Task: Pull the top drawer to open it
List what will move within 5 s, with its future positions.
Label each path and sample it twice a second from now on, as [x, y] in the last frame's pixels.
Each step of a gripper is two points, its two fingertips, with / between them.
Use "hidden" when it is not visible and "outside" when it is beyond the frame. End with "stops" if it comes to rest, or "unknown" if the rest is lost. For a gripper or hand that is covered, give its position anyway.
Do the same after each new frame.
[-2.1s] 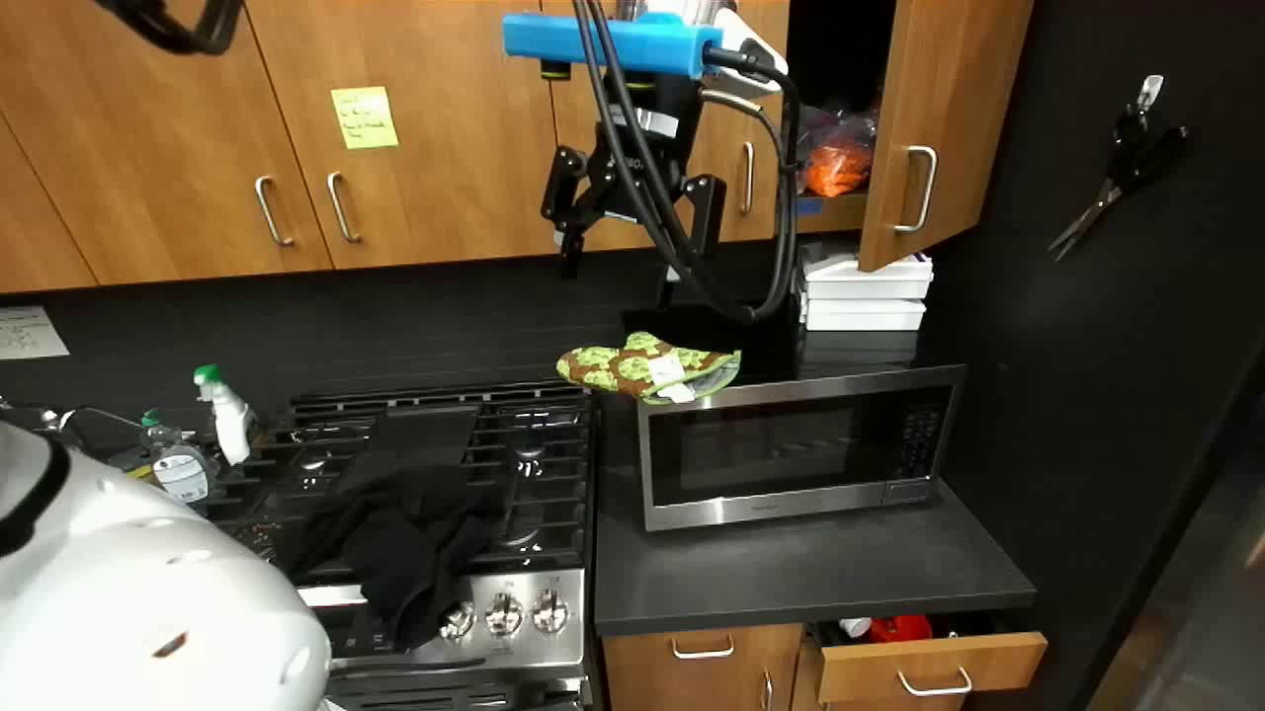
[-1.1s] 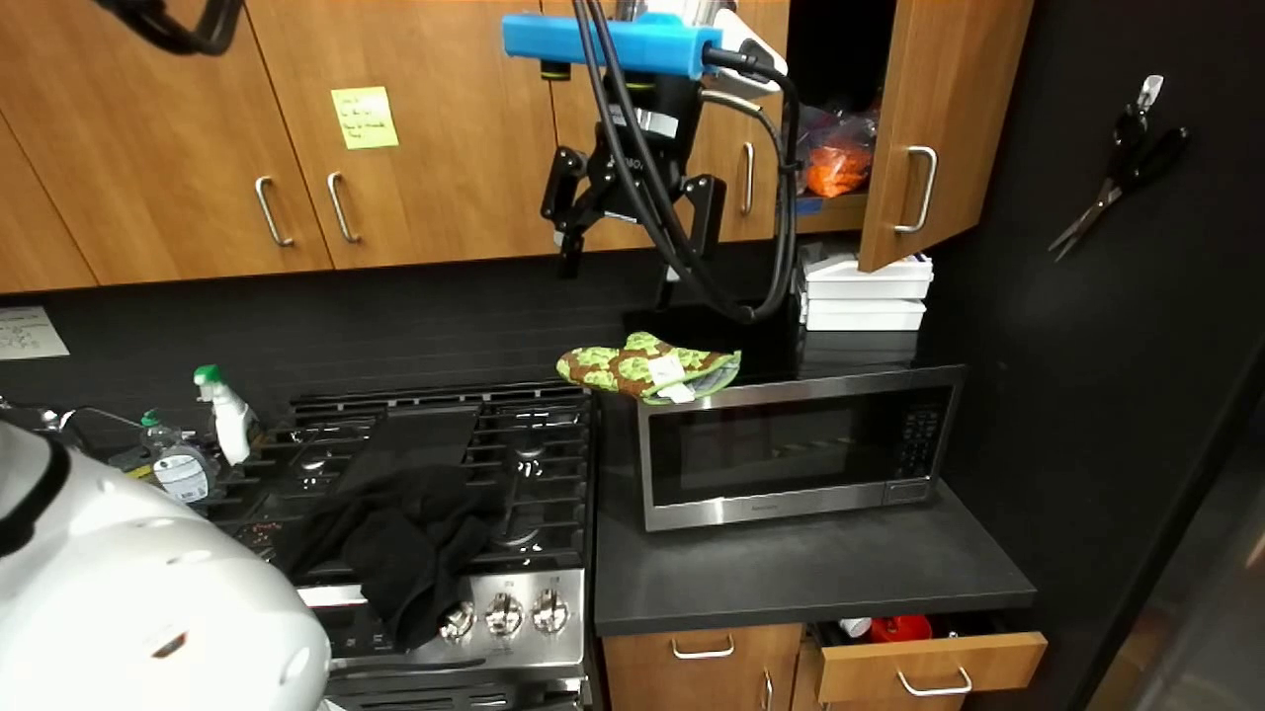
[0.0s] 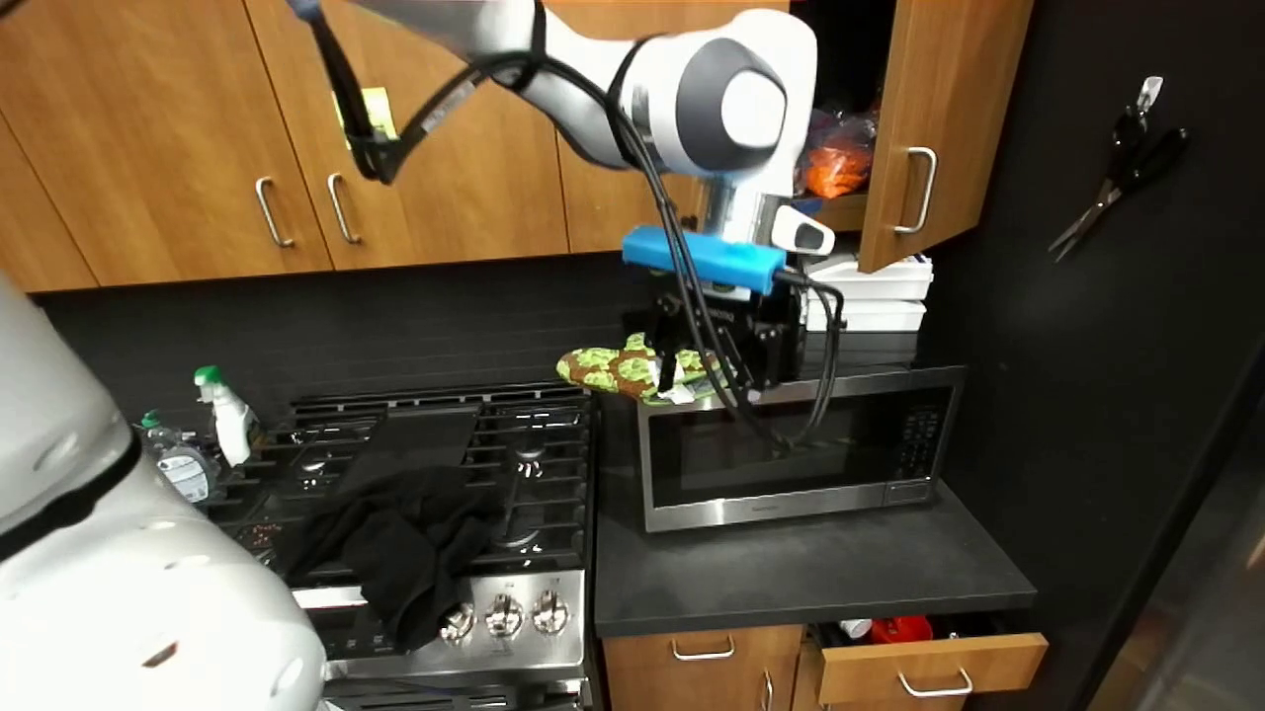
gripper: [740, 415]/[669, 389] [741, 558]/[685, 516] [743, 566]/[688, 525] [734, 606]/[686, 561] [728, 705]/[689, 650] outside/[705, 673] outside/[730, 647] [710, 665]/[699, 605] outside/[676, 659] outside/[683, 654] outside/[704, 671]

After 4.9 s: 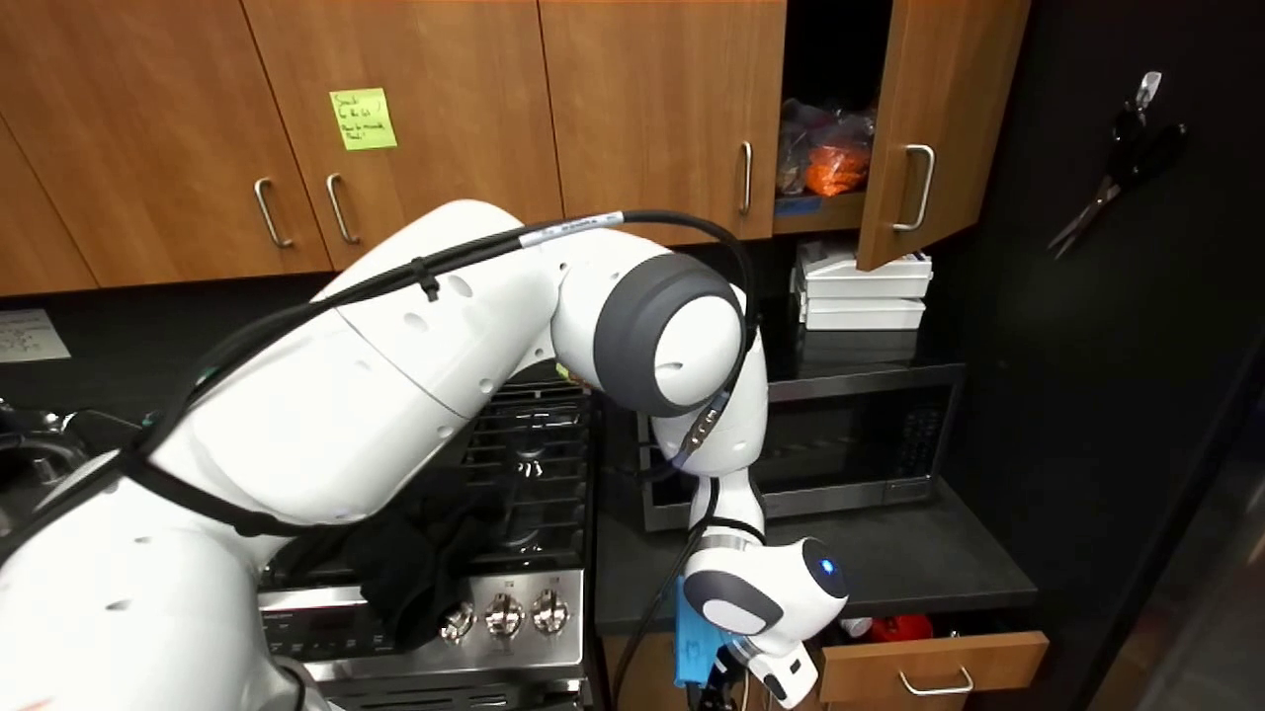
gripper: outside/[695, 653] outside/[701, 694] outside/[721, 687] outside/[737, 683] outside/[735, 672] [740, 709]/[727, 649] [739, 708]/[727, 647] outside/[719, 652] outside/[731, 654] outside/[726, 657] outside/[707, 662]

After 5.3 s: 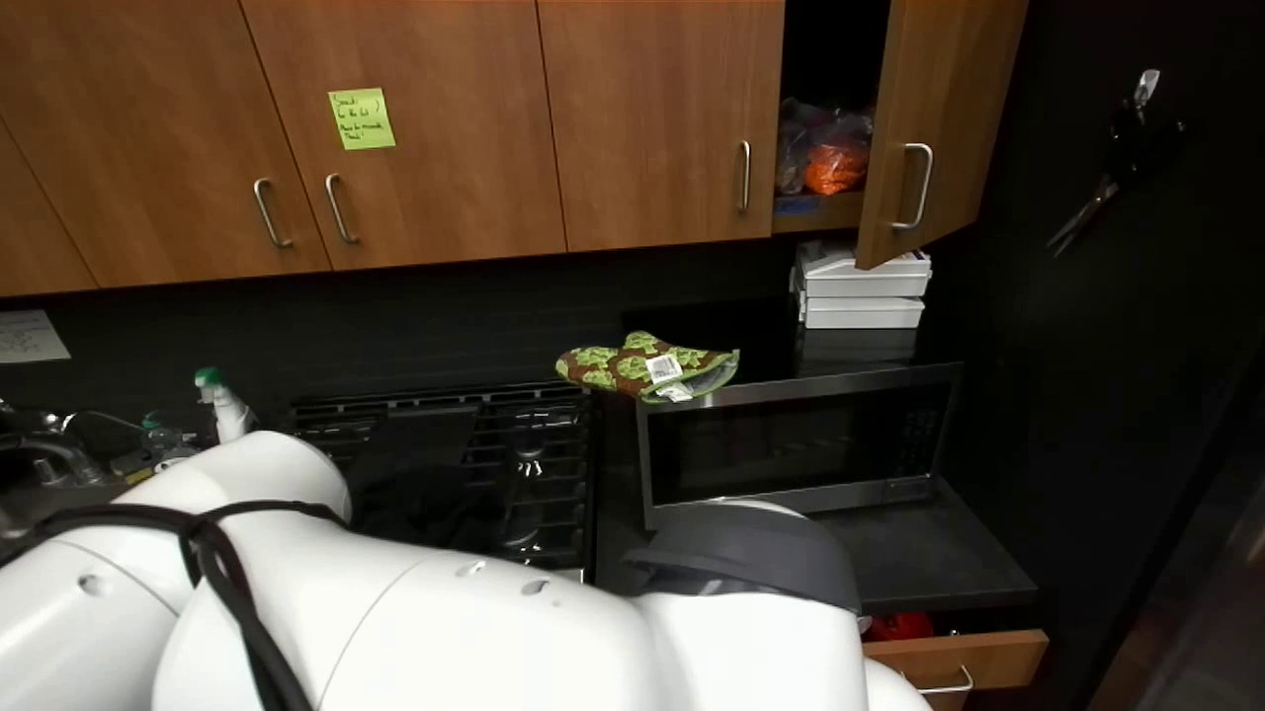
gripper: outside/[700, 654] [700, 703]/[695, 642] [717, 700]/[707, 639] [714, 708]/[706, 647] [713, 709]/[708, 649] outside/[714, 656] outside/[713, 658] outside/[714, 657] outside/[715, 659] outside/[716, 660] outside/[735, 686]

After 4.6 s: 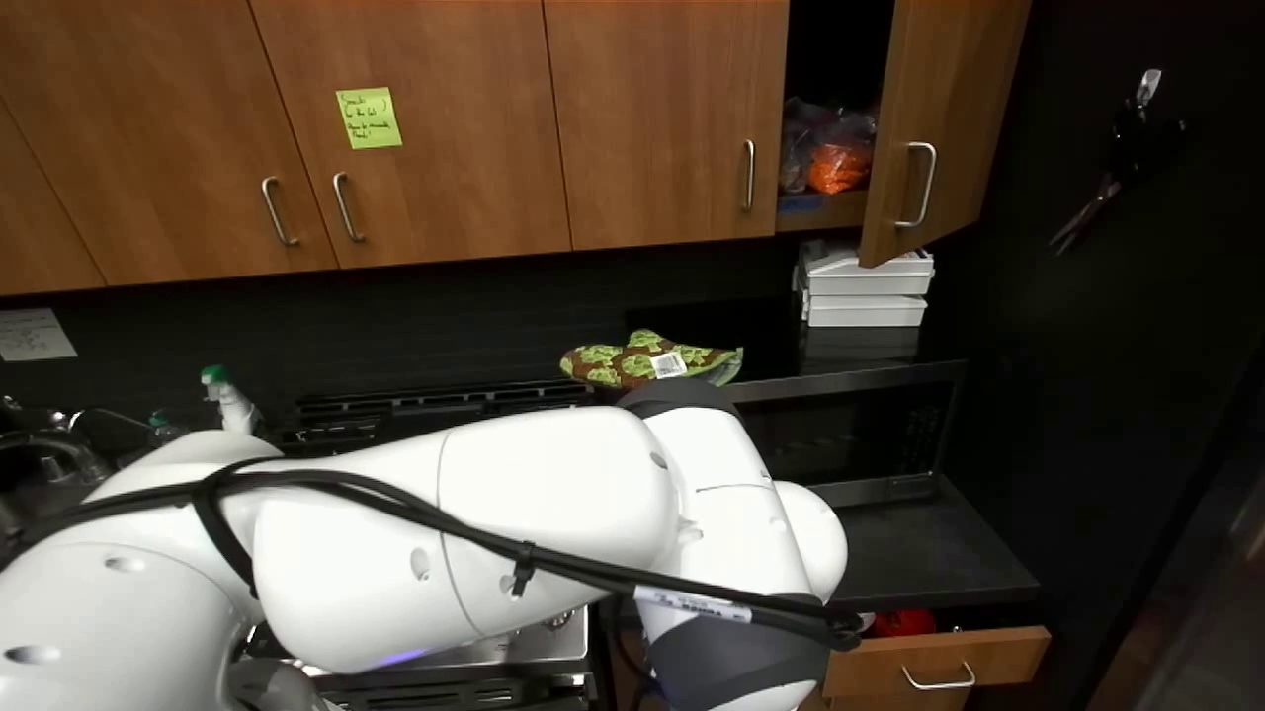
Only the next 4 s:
gripper: outside/[717, 661] outside/[742, 697] outside outside outside outside outside outside outside

